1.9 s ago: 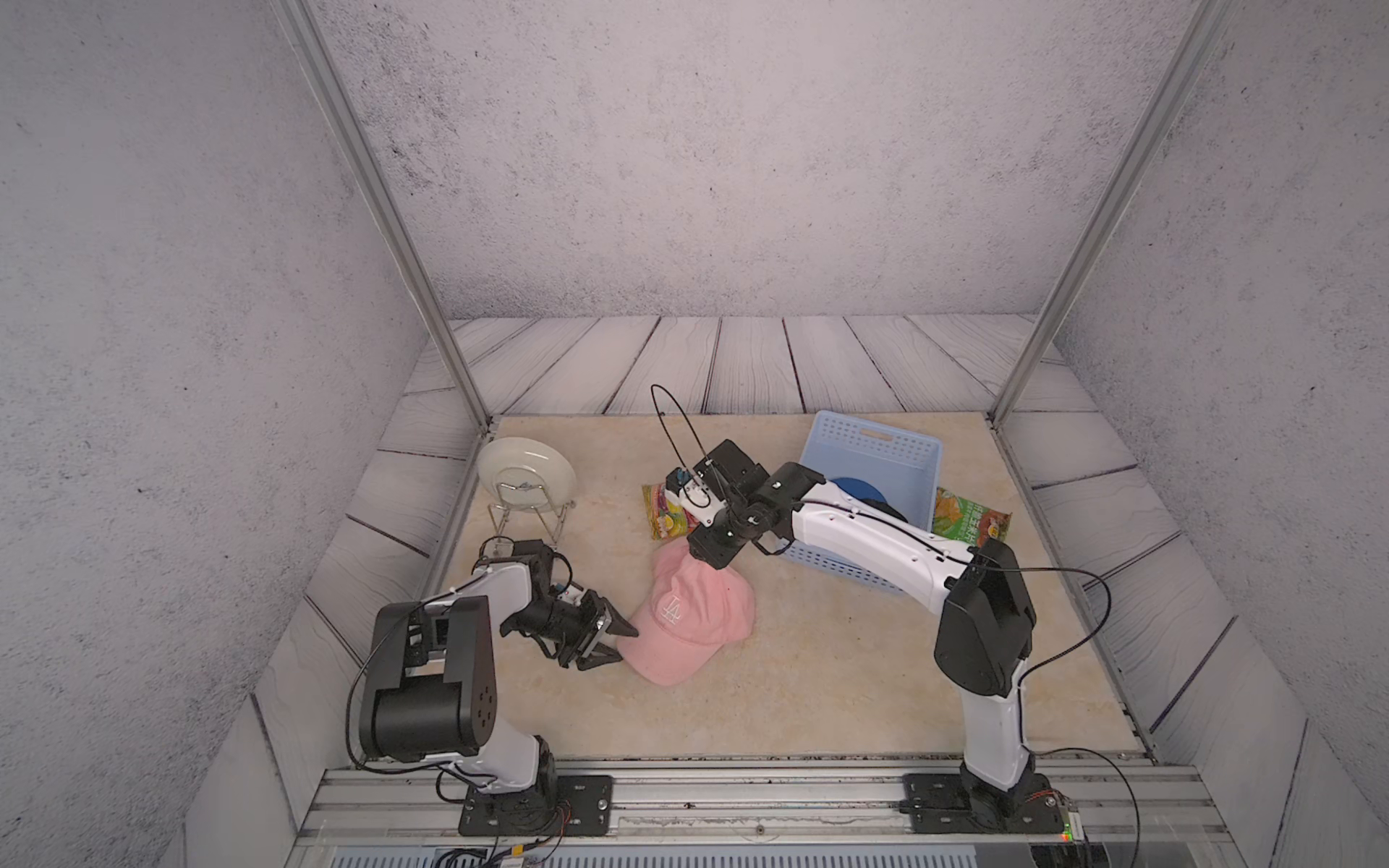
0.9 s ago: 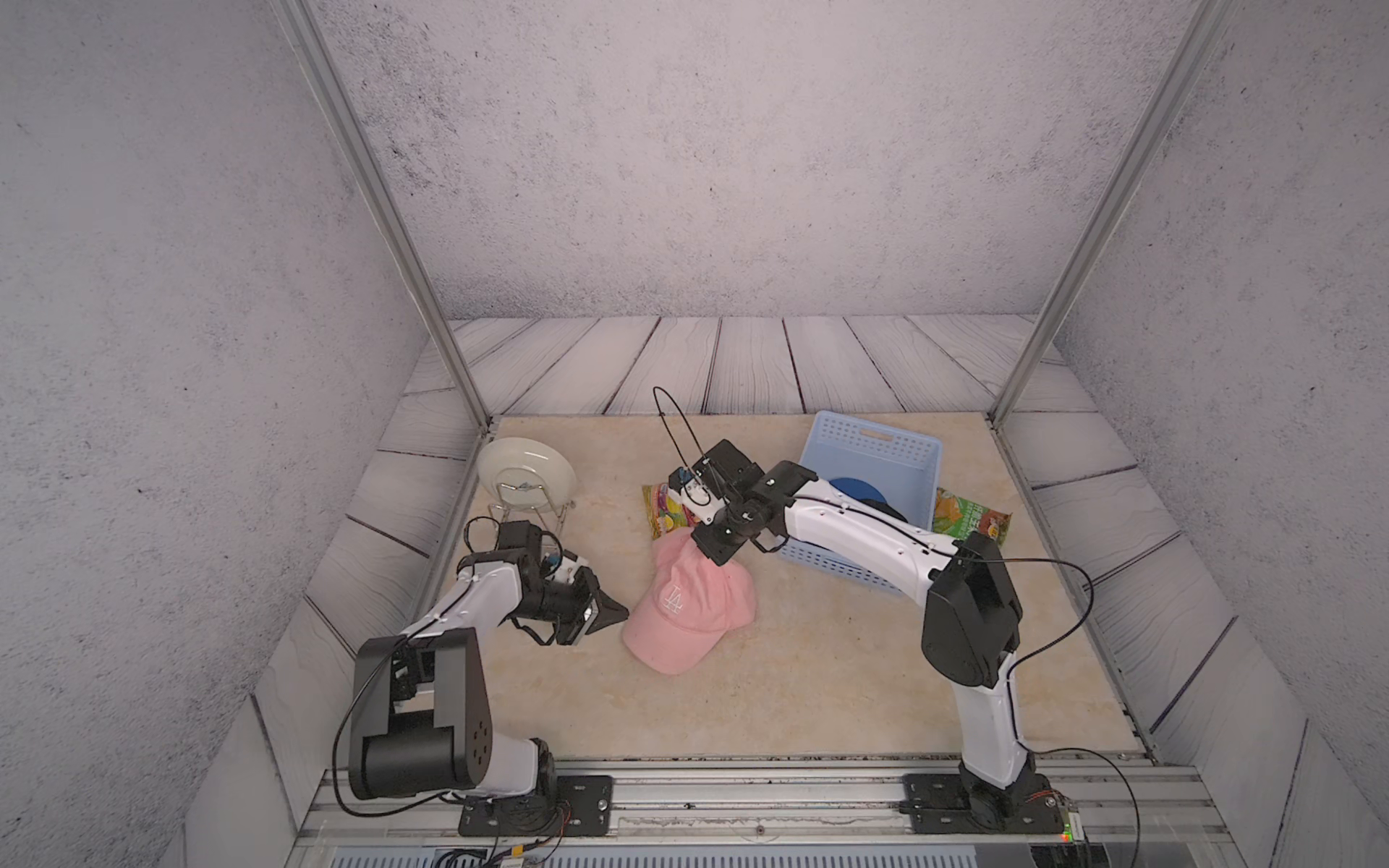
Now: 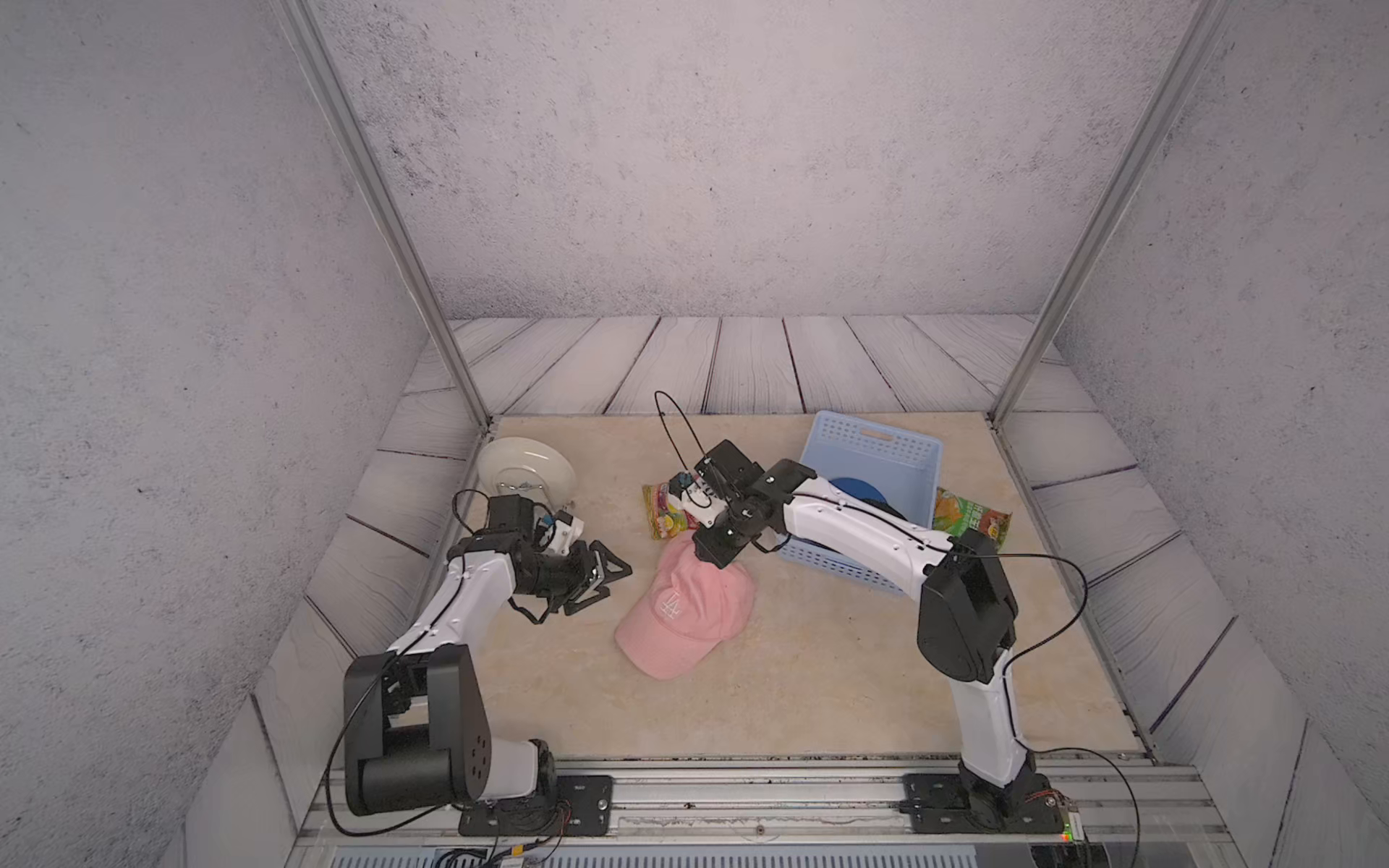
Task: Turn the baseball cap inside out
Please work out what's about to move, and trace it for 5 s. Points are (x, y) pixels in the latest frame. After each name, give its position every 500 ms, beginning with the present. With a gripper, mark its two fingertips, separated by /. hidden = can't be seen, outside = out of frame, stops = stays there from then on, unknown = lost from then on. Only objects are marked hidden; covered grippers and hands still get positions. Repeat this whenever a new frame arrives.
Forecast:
blue baseball cap: (851, 523) (851, 523) (851, 523) (850, 523) (841, 515) (832, 489) (826, 460) (817, 475) (808, 492) (778, 467) (725, 379)
robot's left gripper: (610, 592)/(631, 571) (590, 544)/(624, 536) (632, 494)/(671, 508) (652, 493)/(690, 509) (651, 495)/(690, 511) (652, 489)/(691, 504) (674, 470)/(712, 484) (728, 435)/(759, 438) (771, 475)/(792, 468) (789, 469)/(790, 469) (695, 370)/(697, 370)
robot's right gripper: (698, 556)/(707, 548) (703, 539)/(739, 506) (826, 473)/(882, 469) (845, 507)/(892, 533) (836, 530)/(873, 553) (849, 518)/(851, 519) (848, 492)/(850, 492) (851, 497)/(853, 496) (853, 488)/(855, 485) (826, 469)/(850, 436) (831, 436)/(887, 389)

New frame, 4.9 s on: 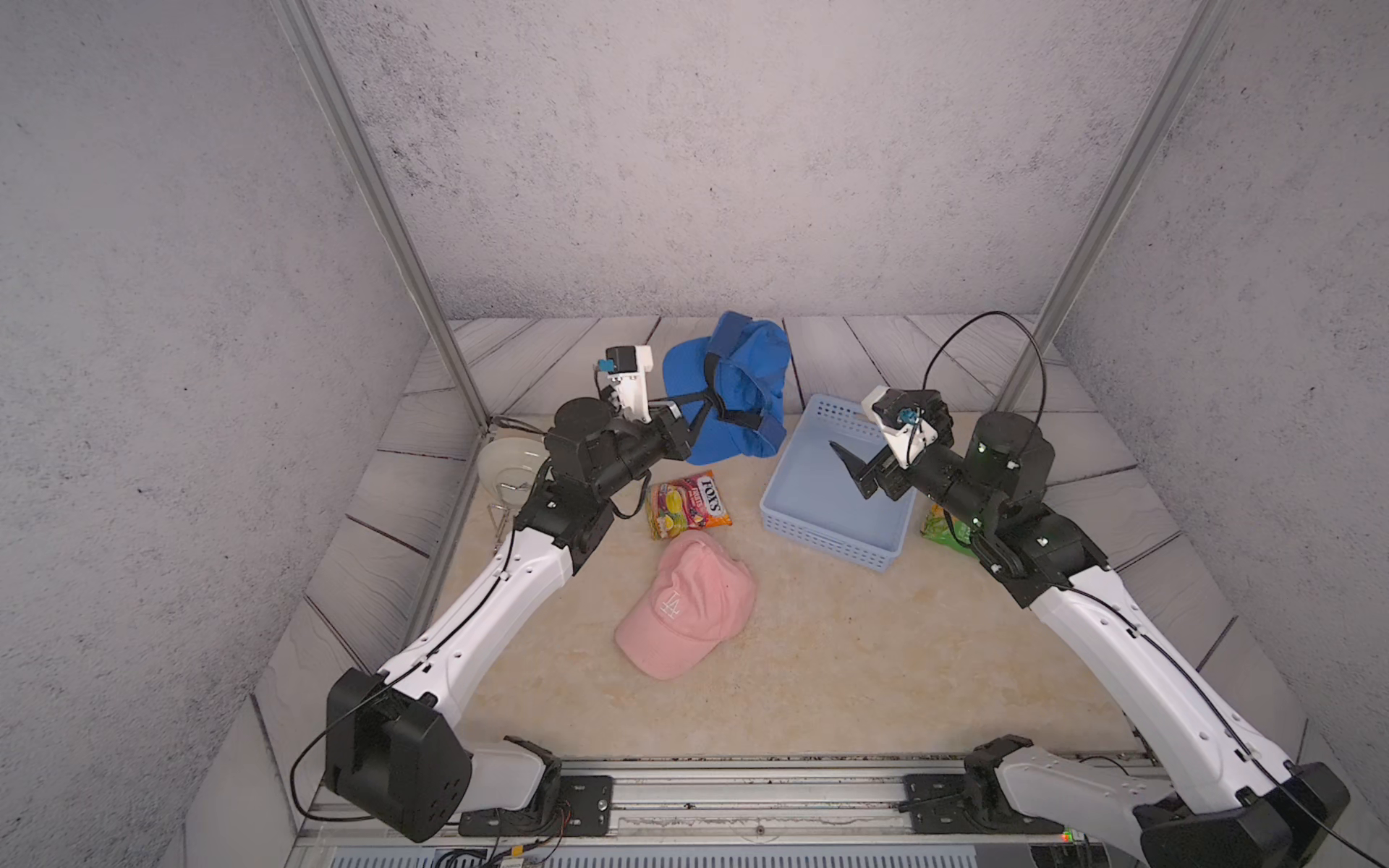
blue baseball cap: (727, 391) (718, 349) (725, 349) (734, 367) (734, 399) (744, 434) (786, 460) (812, 480) (816, 503) (820, 525) (800, 509)
robot's left gripper: (710, 396)/(712, 396) (692, 352)/(693, 351) (701, 358)/(702, 357) (718, 376)/(719, 375) (717, 392)/(719, 391) (684, 469)/(720, 453) (657, 459)/(706, 471) (708, 419)/(755, 462) (768, 404)/(801, 461) (803, 459)/(809, 476) (800, 461)/(801, 463)
robot's right gripper: (832, 444)/(884, 394) (772, 435)/(827, 389) (776, 386)/(840, 351) (778, 353)/(822, 331) (777, 359)/(779, 358) (767, 385)/(769, 384) (790, 405)/(791, 403) (796, 409)/(797, 408) (798, 435)/(798, 433) (797, 467)/(798, 465) (821, 512)/(837, 474)

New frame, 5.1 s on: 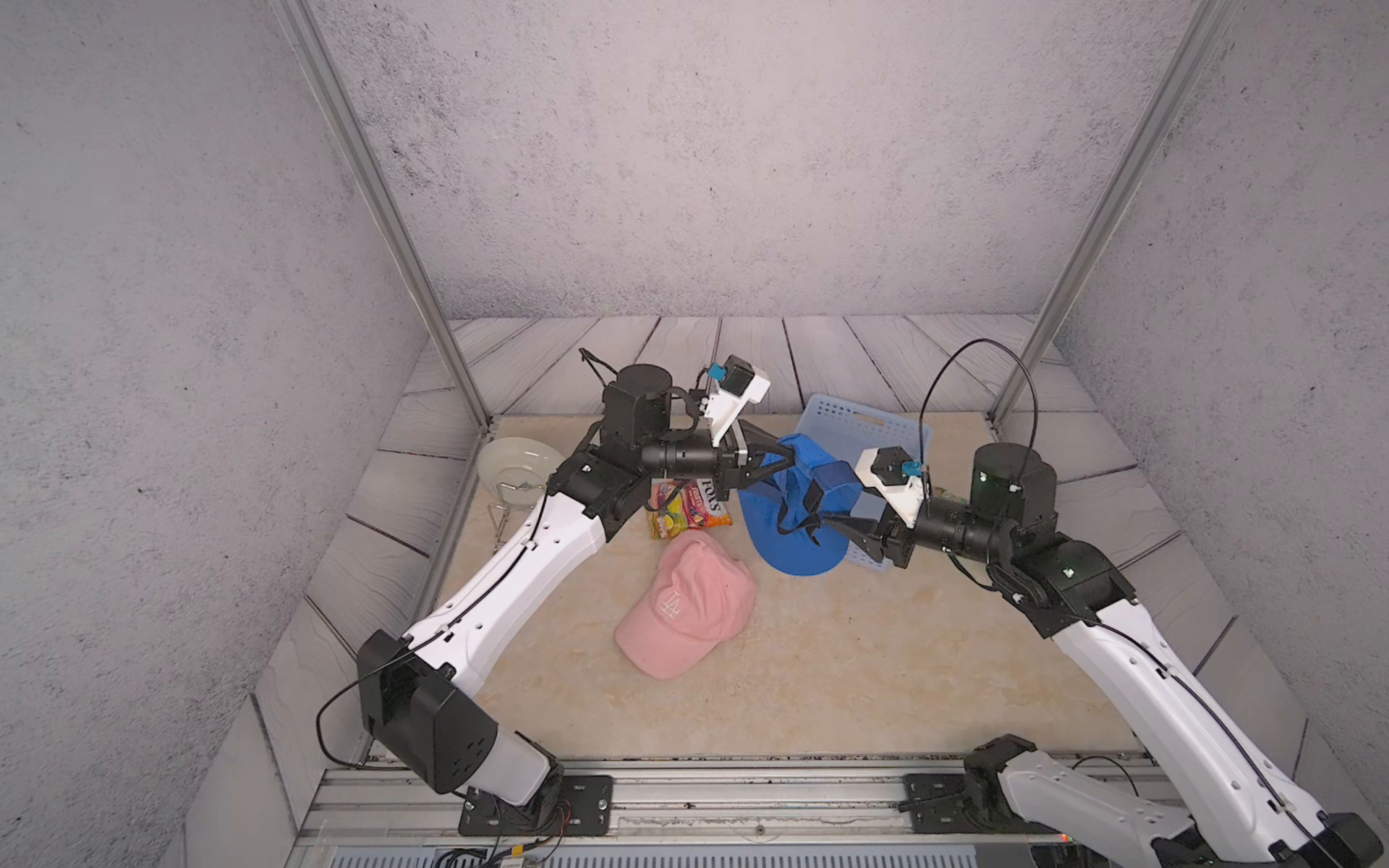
blue baseball cap: (796, 506) (803, 503) (798, 513) (795, 528) (807, 552) (820, 552) (814, 538) (819, 541) stops
robot's left gripper: (799, 454)/(800, 456) (799, 448)/(800, 450) (797, 457)/(798, 459) (796, 472)/(797, 473) (764, 461)/(789, 486) (742, 445)/(778, 494) (786, 465)/(826, 516) (778, 457)/(813, 494) (761, 455)/(791, 483) (803, 475)/(806, 479) (805, 530)/(806, 532)
robot's right gripper: (825, 518)/(843, 480) (827, 494)/(852, 457) (831, 472)/(839, 457) (822, 506)/(823, 504) (807, 528)/(808, 528) (812, 496)/(813, 495) (814, 483)/(815, 483) (814, 481)/(815, 480) (814, 485)/(815, 484) stops

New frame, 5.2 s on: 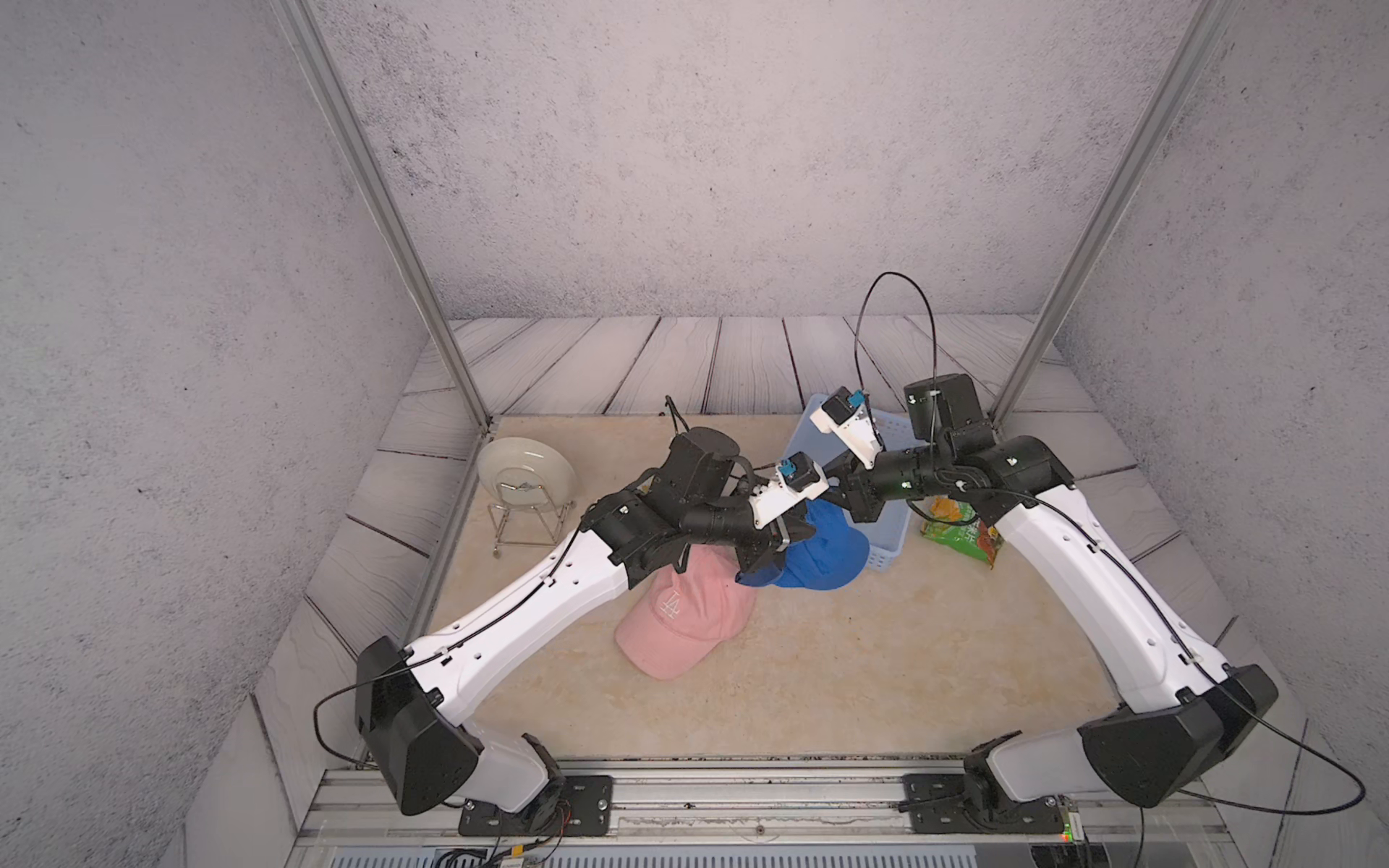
blue baseball cap: (807, 545) (786, 547) (768, 549) (769, 549) (770, 549) (791, 520) (816, 484) (832, 460) (823, 471) (819, 480) (806, 503)
robot's left gripper: (814, 532)/(815, 534) (802, 510)/(803, 511) (800, 501)/(800, 503) (802, 497)/(803, 498) (804, 492)/(805, 493) (800, 475)/(809, 488) (714, 432)/(757, 458) (772, 465)/(794, 482) (815, 474)/(831, 489) (822, 473)/(823, 474) (811, 472)/(811, 473)
robot's right gripper: (805, 486)/(806, 485) (810, 498)/(832, 473) (830, 501)/(855, 473) (805, 512)/(813, 489) (796, 522)/(799, 505) (791, 508)/(791, 507) (832, 456)/(833, 456) (850, 432)/(851, 433) (847, 430)/(848, 430) (844, 434)/(845, 434) (828, 456)/(859, 447)

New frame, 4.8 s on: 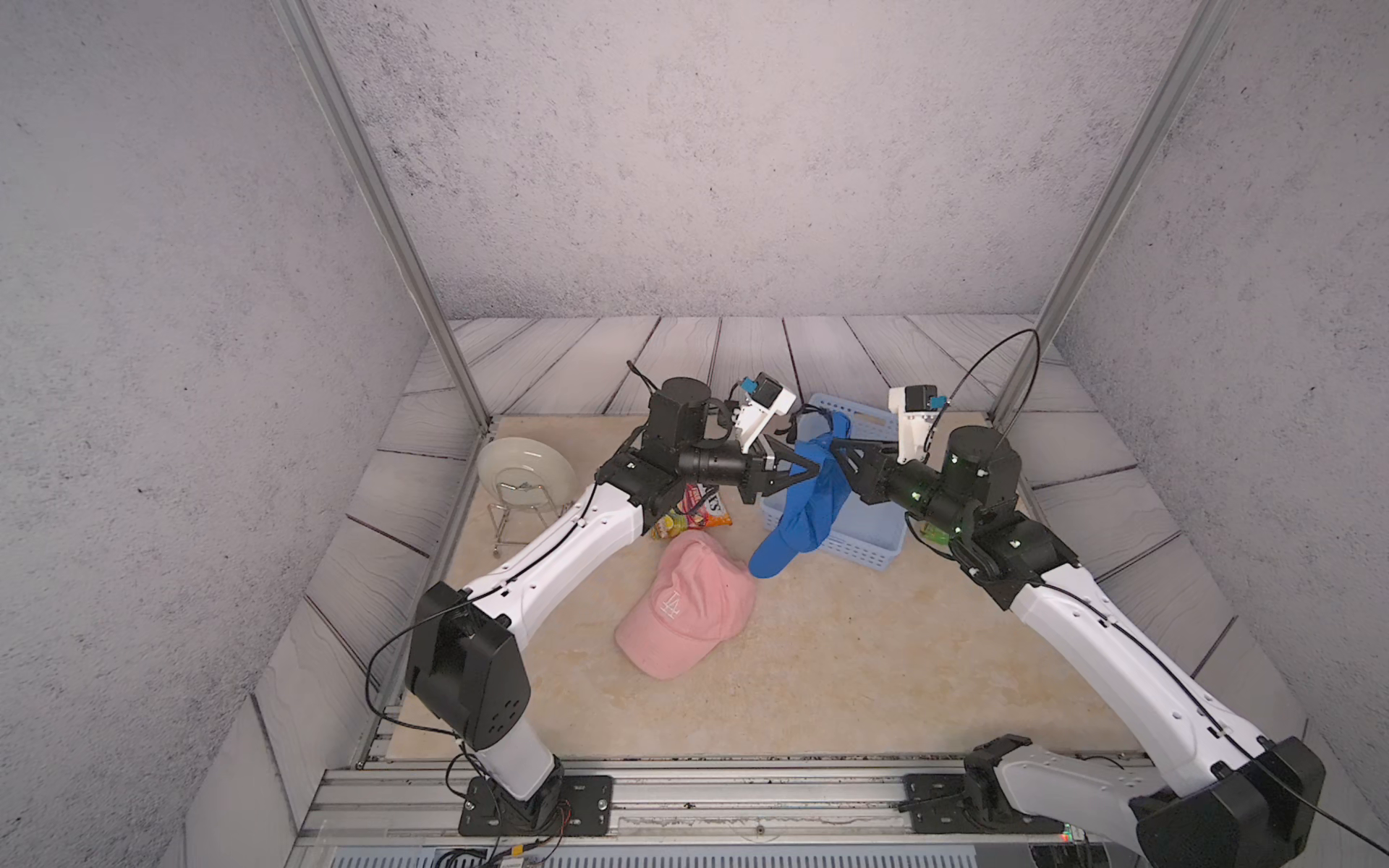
blue baseball cap: (810, 497) (800, 511) (790, 526) (785, 525) (780, 514) (777, 510) (790, 536) (801, 567) (796, 559) (795, 553) (790, 546)
robot's left gripper: (818, 469)/(819, 470) (805, 469)/(806, 470) (805, 470)/(805, 470) (806, 465)/(806, 466) (806, 466)/(806, 467) (752, 434)/(752, 435) (724, 451)/(732, 451) (682, 439)/(704, 452) (768, 471)/(780, 488) (790, 483)/(797, 499) (795, 493)/(796, 495)
robot's right gripper: (832, 444)/(844, 444) (843, 485)/(877, 461) (839, 515)/(866, 477) (808, 521)/(829, 477) (804, 480)/(818, 455) (812, 481)/(813, 479) (804, 515)/(805, 513) (808, 495)/(809, 494) (800, 489)/(801, 488) (799, 491)/(800, 490) (807, 491)/(811, 486)

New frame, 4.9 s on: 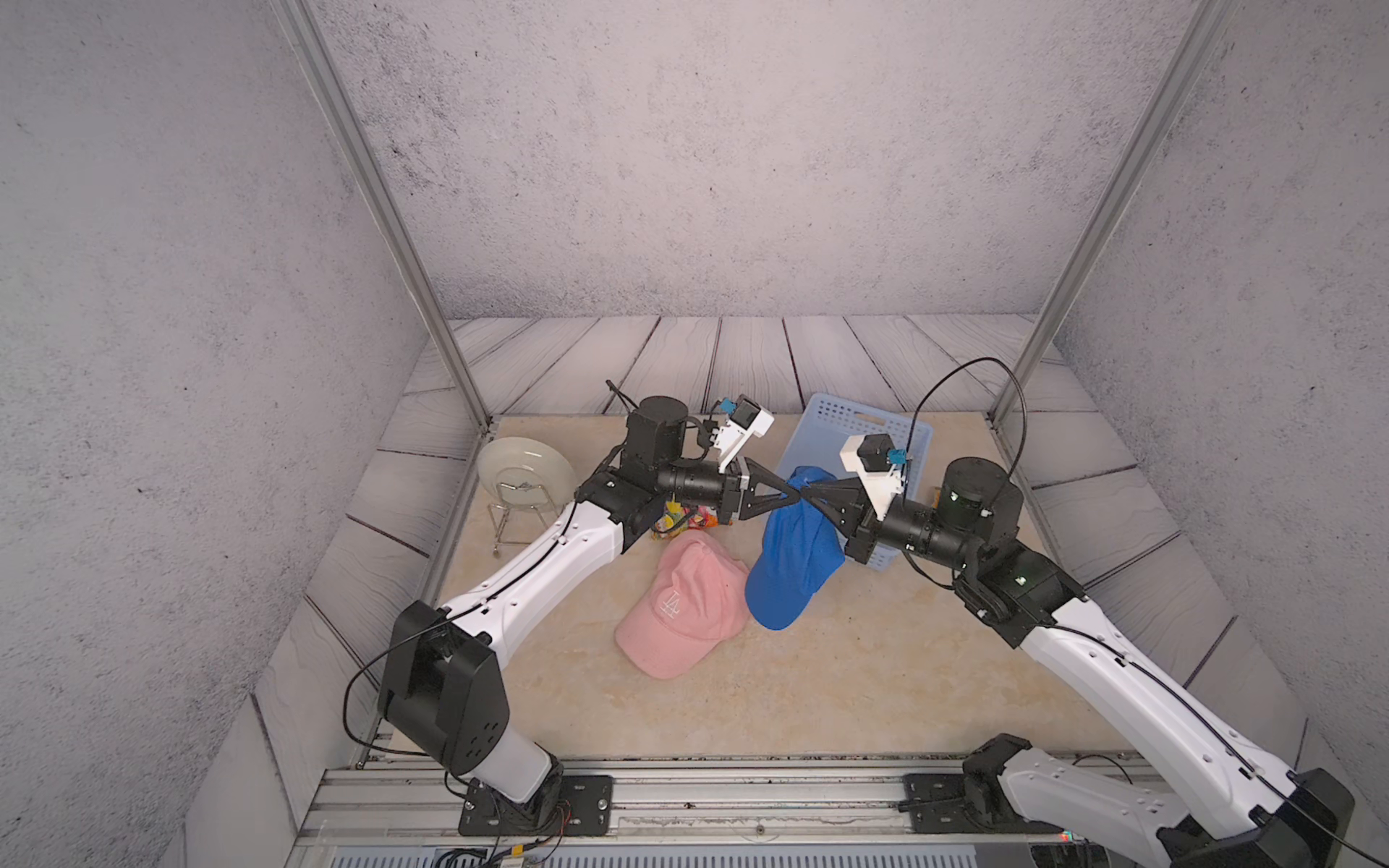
blue baseball cap: (796, 549) (766, 536) (779, 529) (777, 526) (767, 532) (781, 579) (804, 621) (818, 645) stops
robot's left gripper: (797, 493)/(798, 495) (772, 488)/(774, 491) (775, 477)/(777, 480) (772, 473)/(774, 476) (756, 484)/(758, 487) (783, 519)/(785, 522) (826, 611)/(832, 628) (758, 569)/(785, 608) (766, 580)/(784, 608) stops
robot's right gripper: (803, 491)/(804, 489) (836, 499)/(868, 475) (822, 506)/(846, 507) (811, 514)/(811, 514) (831, 525)/(839, 524) (888, 520)/(939, 518) (904, 539)/(958, 539) (867, 585)/(910, 586) (862, 605)/(884, 607) (855, 616)/(875, 618) (863, 598)/(864, 598)

